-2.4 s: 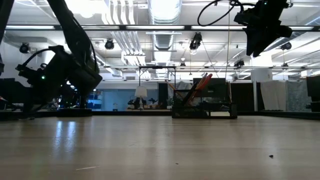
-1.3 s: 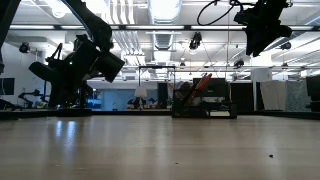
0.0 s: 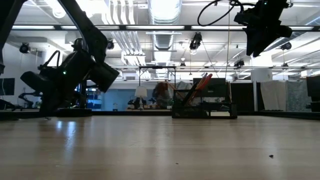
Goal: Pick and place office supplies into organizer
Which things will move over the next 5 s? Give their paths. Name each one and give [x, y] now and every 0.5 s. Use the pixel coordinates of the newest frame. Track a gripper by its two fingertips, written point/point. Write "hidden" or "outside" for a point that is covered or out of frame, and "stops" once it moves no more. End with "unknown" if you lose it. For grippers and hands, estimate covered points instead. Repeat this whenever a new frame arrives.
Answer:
small binder clip: [47, 118] [67, 119] [87, 119] [98, 119] stops
small binder clip: [19, 119] [19, 119] [19, 119] [19, 119] [19, 119] [28, 119] [54, 119] [87, 119] [105, 118] stops
robot's left gripper: [41, 116]/[41, 116] [62, 120]/[62, 120] [78, 110]/[78, 110] [22, 101]/[22, 102] [8, 113]/[8, 113] [11, 122]/[11, 122] [75, 121]/[75, 121] [111, 104]/[111, 104] [129, 58]/[129, 58] [157, 29]/[157, 29] [160, 37]/[160, 37]

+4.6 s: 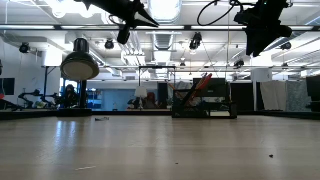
small binder clip: [105, 118] [105, 118] [105, 118] [105, 118] [105, 118] [105, 118] [105, 118] [106, 118] [122, 109] [148, 92] [174, 75]
robot's left gripper: [159, 25]/[159, 25] [150, 55]/[150, 55] [98, 101]/[97, 101] [118, 95]/[114, 96] [113, 109]/[110, 111] [111, 109]/[108, 109] [112, 114]/[110, 114] [110, 120]/[107, 119] [108, 122]/[106, 123] [116, 112]/[116, 112] [173, 75]/[173, 75]

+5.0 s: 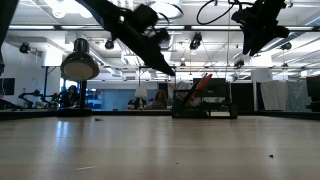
small binder clip: [99, 120] [99, 120] [99, 120] [99, 120] [99, 120] [99, 120] [99, 120] [98, 120] [111, 110] [157, 101] [184, 102]
small binder clip: [174, 75] [190, 91] hidden hidden hidden hidden hidden hidden hidden hidden hidden
robot's left gripper: [173, 75]/[173, 75] [193, 94]/[194, 94] [186, 105]/[187, 105] [189, 94]/[193, 94] [138, 99]/[139, 100] [99, 104]/[92, 105] [102, 118]/[95, 120] [100, 121]/[94, 122] [105, 117]/[103, 118] [174, 92]/[175, 92] [181, 103]/[183, 103]

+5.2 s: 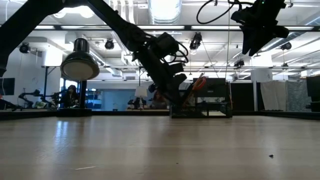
robot's left gripper: [179, 104]/[181, 105] [163, 80]/[165, 81] [117, 35]/[122, 27] [113, 23]/[115, 14] [93, 15]/[90, 5] [84, 31]/[81, 22] [86, 48]/[85, 39] [86, 60]/[86, 53] [86, 65]/[86, 57] [86, 66]/[87, 59] [86, 67]/[87, 60]
robot's right gripper: [244, 55]/[249, 56] [244, 55]/[249, 56] [233, 50]/[238, 52] [212, 33]/[217, 36] [237, 10]/[240, 15] [264, 25]/[266, 29] [252, 41]/[255, 45] [252, 58]/[255, 59] [249, 59]/[252, 60] [249, 54]/[251, 56] [248, 55]/[251, 57]

